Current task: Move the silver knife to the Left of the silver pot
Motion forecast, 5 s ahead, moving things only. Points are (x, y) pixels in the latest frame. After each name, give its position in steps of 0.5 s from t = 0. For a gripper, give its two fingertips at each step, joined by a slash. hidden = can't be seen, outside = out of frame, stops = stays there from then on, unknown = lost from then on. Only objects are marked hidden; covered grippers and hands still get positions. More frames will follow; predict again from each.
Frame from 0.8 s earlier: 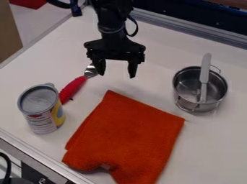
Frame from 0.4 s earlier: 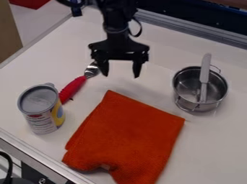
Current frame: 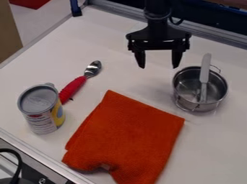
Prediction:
silver knife: (205, 80) (205, 80) (205, 80) (205, 80) (205, 80) (199, 77) (194, 62) (188, 47) (156, 33) (134, 46) (131, 50)
black robot gripper: (142, 68)/(175, 68) (156, 74)/(189, 74) (170, 80)/(203, 81) (181, 85)/(214, 87) (183, 89)/(214, 91) (186, 90)/(205, 91) (184, 75)/(199, 74) (182, 59)/(194, 57) (155, 43)/(165, 39) (135, 53)/(144, 49) (129, 55)/(144, 49)

